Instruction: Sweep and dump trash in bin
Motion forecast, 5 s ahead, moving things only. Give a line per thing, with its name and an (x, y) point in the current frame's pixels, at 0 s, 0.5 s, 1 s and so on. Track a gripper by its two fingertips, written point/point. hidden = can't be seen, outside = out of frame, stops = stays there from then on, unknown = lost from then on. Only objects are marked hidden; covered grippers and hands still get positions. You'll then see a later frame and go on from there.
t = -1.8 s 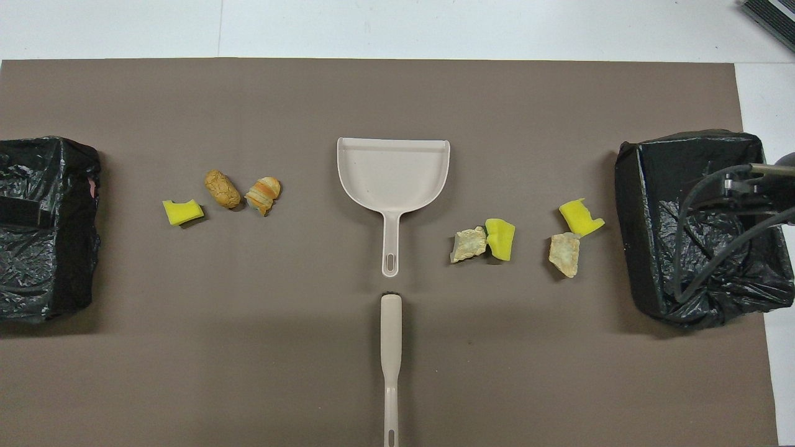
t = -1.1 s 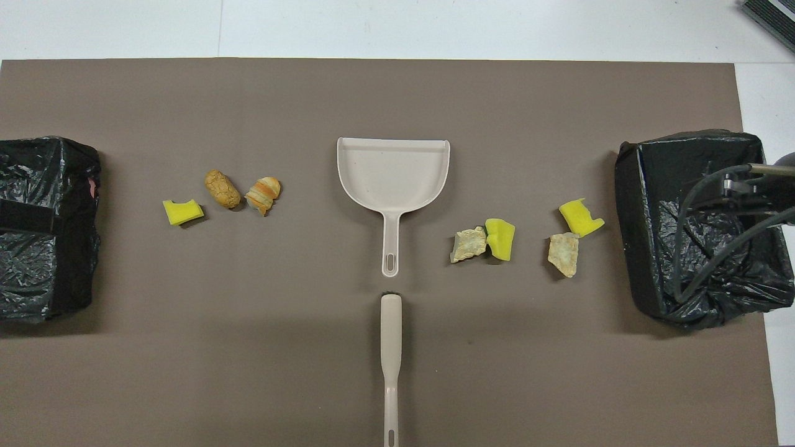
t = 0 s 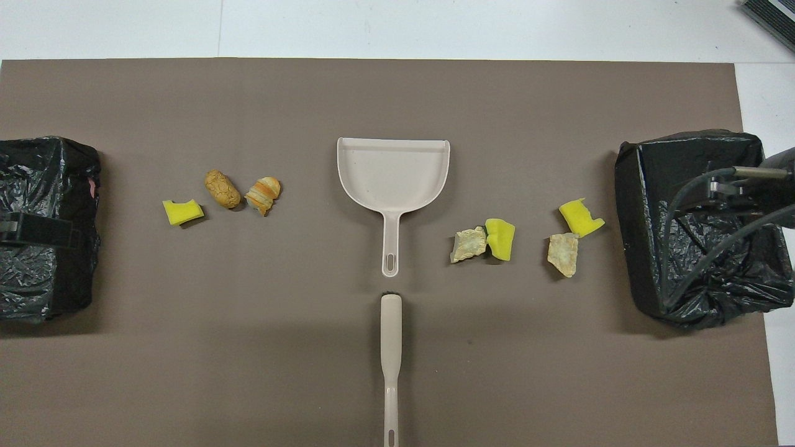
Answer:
beige dustpan: (393, 181) (393, 181) (393, 181) (393, 181) (393, 181) (393, 173) (383, 167) (382, 169) (397, 187) (401, 201) (390, 201)
robot's left gripper: (73, 243)/outside (74, 247)/outside (77, 253)/(4, 250) (79, 257)/(5, 254) (79, 257)/(5, 254) (108, 274)/(38, 267) (182, 354)/(119, 338) (291, 405)/(232, 389) (374, 406)/(320, 399) (406, 389)/(359, 386) (414, 404)/(367, 399)
robot's right gripper: (690, 207)/(621, 200) (509, 206)/(452, 199) (433, 210)/(381, 207) (405, 223)/(364, 223) (400, 229)/(378, 229) (399, 225)/(384, 225) (416, 206)/(402, 212) (440, 190)/(433, 204) (460, 185)/(459, 200) (453, 187)/(454, 202) (439, 189)/(438, 204)

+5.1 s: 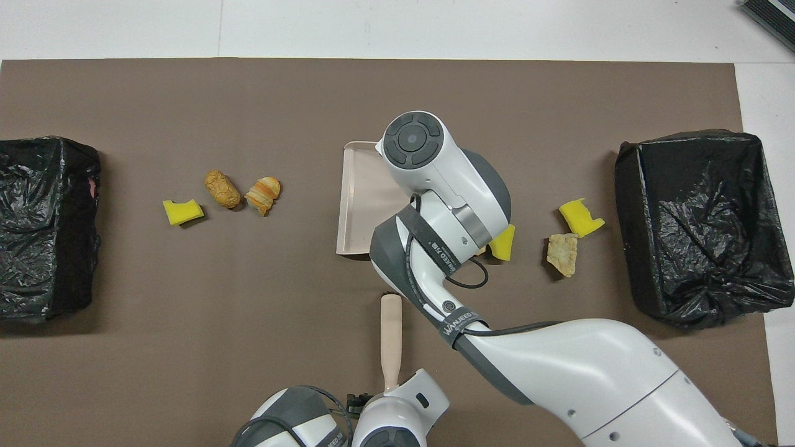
beige hand brush: (391, 366) (391, 366) (384, 369) (352, 381) (267, 377) (192, 302) (125, 228) (189, 231) (284, 236) (285, 224) (258, 219)
yellow and green sponge piece: (183, 212) (183, 212) (183, 212) (183, 212) (183, 212) (183, 212) (183, 212) (221, 219) (312, 222) (315, 210) (294, 205)
brown nugget: (222, 189) (222, 189) (222, 189) (222, 189) (222, 189) (222, 189) (222, 189) (227, 189) (311, 193) (338, 195) (355, 195)
small striped croissant: (263, 195) (263, 195) (263, 195) (263, 195) (263, 195) (263, 195) (263, 195) (267, 195) (335, 188) (362, 192) (378, 191)
robot's left gripper: (414, 404)/(367, 399) (404, 404)/(371, 400) (373, 414)/(360, 411) (284, 433)/(270, 428) (183, 367)/(167, 366) (115, 280)/(100, 281) (141, 265)/(127, 266) (215, 268)/(203, 269) (297, 275)/(285, 275) (314, 269)/(302, 270) (263, 260)/(250, 263)

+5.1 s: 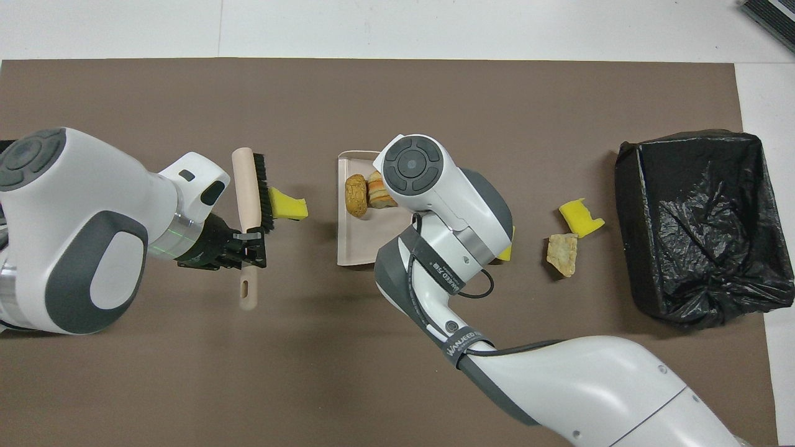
beige hand brush: (251, 219) (256, 204) (314, 250) (316, 294) (314, 307) (304, 314) (248, 237) (219, 269) (263, 327) (284, 309) (325, 298)
yellow and green sponge piece: (288, 205) (289, 188) (343, 233) (348, 248) (348, 252) (332, 252) (276, 256) (276, 256) (276, 255) (292, 239) (312, 211)
robot's left gripper: (260, 260)/(247, 263) (288, 248)/(275, 251) (329, 295)/(317, 297) (321, 337)/(308, 339) (312, 357)/(298, 358) (273, 306)/(259, 307) (251, 282)/(237, 285) (234, 348)/(220, 354) (274, 361)/(260, 364) (317, 328)/(304, 328) (324, 335)/(311, 335)

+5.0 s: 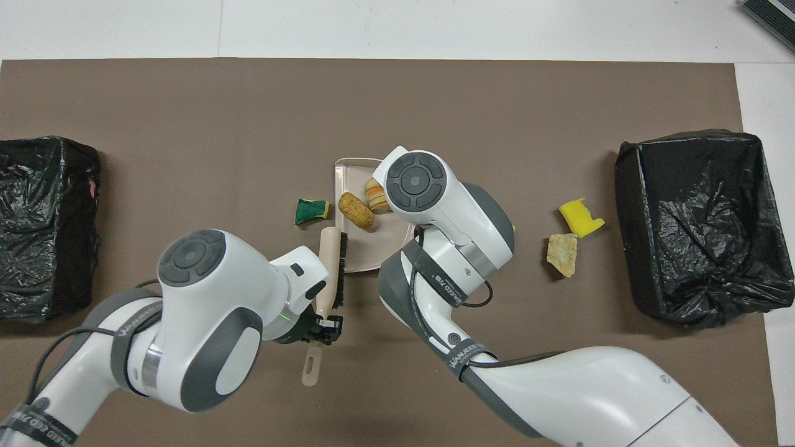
beige dustpan: (379, 215) (379, 215) (379, 215) (379, 215) (379, 213) (381, 209) (381, 211) (379, 214) (380, 213) (401, 197) (498, 197)
beige hand brush: (325, 298) (256, 245) (282, 247) (319, 261) (317, 265) (315, 264) (327, 266) (328, 315) (320, 343) (303, 349) (321, 352)
yellow and green sponge piece: (312, 211) (312, 211) (328, 216) (353, 226) (353, 229) (348, 228) (358, 226) (363, 250) (361, 253) (378, 237) (481, 240)
brown nugget: (356, 210) (356, 210) (368, 214) (387, 222) (390, 224) (392, 220) (392, 224) (389, 225) (390, 224) (412, 211) (512, 212)
small striped croissant: (378, 196) (378, 196) (380, 196) (384, 196) (385, 195) (386, 191) (386, 194) (384, 195) (385, 194) (411, 179) (506, 176)
robot's left gripper: (325, 335)/(312, 335) (258, 283)/(245, 284) (296, 283)/(284, 283) (322, 301)/(309, 300) (316, 307)/(302, 307) (328, 300)/(314, 300) (334, 326)/(321, 326) (326, 370)/(312, 369) (312, 399)/(298, 397) (291, 379)/(275, 379) (339, 380)/(324, 382)
robot's right gripper: (434, 202)/(435, 217) (434, 202)/(435, 217) (434, 202)/(435, 217) (434, 203)/(435, 218) (437, 200)/(438, 215) (437, 200)/(437, 215) (435, 202)/(435, 217) (434, 202)/(435, 217) (439, 199)/(439, 214) (499, 190)/(499, 206) (614, 182)/(615, 200)

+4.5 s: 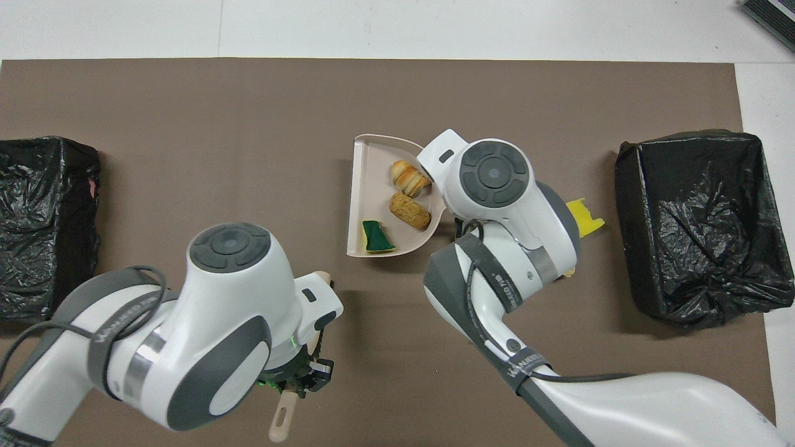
beige dustpan: (399, 197) (496, 197) (594, 196) (682, 198) (749, 198) (744, 195) (739, 186) (696, 154) (621, 119) (517, 103) (418, 113)
beige hand brush: (303, 349) (321, 352) (339, 355) stops
yellow and green sponge piece: (376, 237) (479, 240) (581, 243) (674, 243) (740, 240) (712, 231) (679, 216) (679, 216) hidden hidden (679, 216)
brown nugget: (410, 211) (510, 212) (611, 212) (692, 212) (736, 222) (680, 256) (699, 256) (697, 256) hidden (697, 256) (697, 256)
small striped croissant: (409, 179) (504, 176) (600, 174) (680, 175) (722, 183) (656, 204) (656, 204) (656, 204) (656, 204) hidden (656, 204)
robot's left gripper: (290, 380)/(274, 380) (338, 379)/(323, 381) (346, 397)/(332, 397) (345, 391)/(332, 392) (344, 389)/(331, 390) (346, 388)/(323, 390) (345, 388)/(324, 390) (351, 384)/(313, 389) (312, 313)/(260, 325) (216, 261)/(159, 269) (121, 224)/(55, 228)
robot's right gripper: (497, 190)/(497, 206) (612, 182)/(613, 200) (746, 193)/(748, 211) outside outside outside outside outside (703, 130)/(693, 149) (539, 153)/(522, 163) (426, 178)/(409, 180)

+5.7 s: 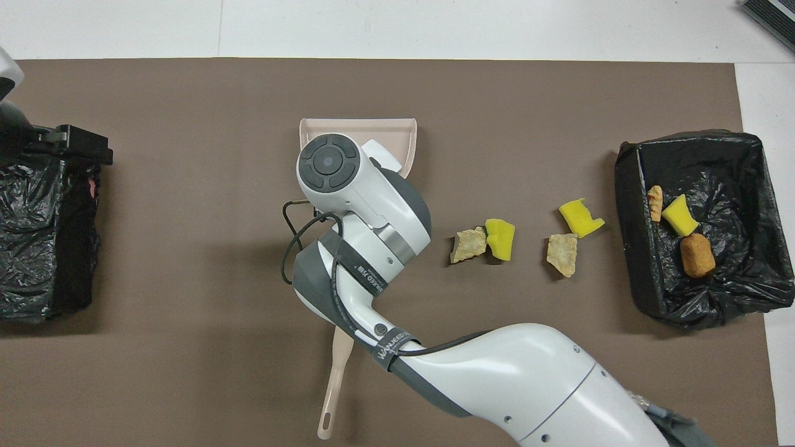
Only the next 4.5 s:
beige hand brush: (342, 353) (342, 353) (342, 353) hidden hidden (342, 353) (341, 353) (341, 354) (344, 355) (492, 330)
robot's left gripper: (105, 155)/(41, 156) (103, 147)/(39, 148) (110, 147)/(46, 147) (159, 148)/(98, 149) (162, 147)/(101, 148) (161, 146)/(101, 147) (161, 146)/(101, 147) (162, 146)/(101, 147) (222, 149)/(163, 149) (350, 194)/(300, 194)
robot's right gripper: (366, 216)/(351, 217) (367, 216)/(340, 216) (378, 200)/(328, 197) (360, 306)/(307, 295) (362, 390)/(315, 378) (355, 410)/(314, 401) (339, 400)/(317, 394) (337, 400)/(324, 396) (400, 406)/(386, 400) (505, 398)/(491, 392)

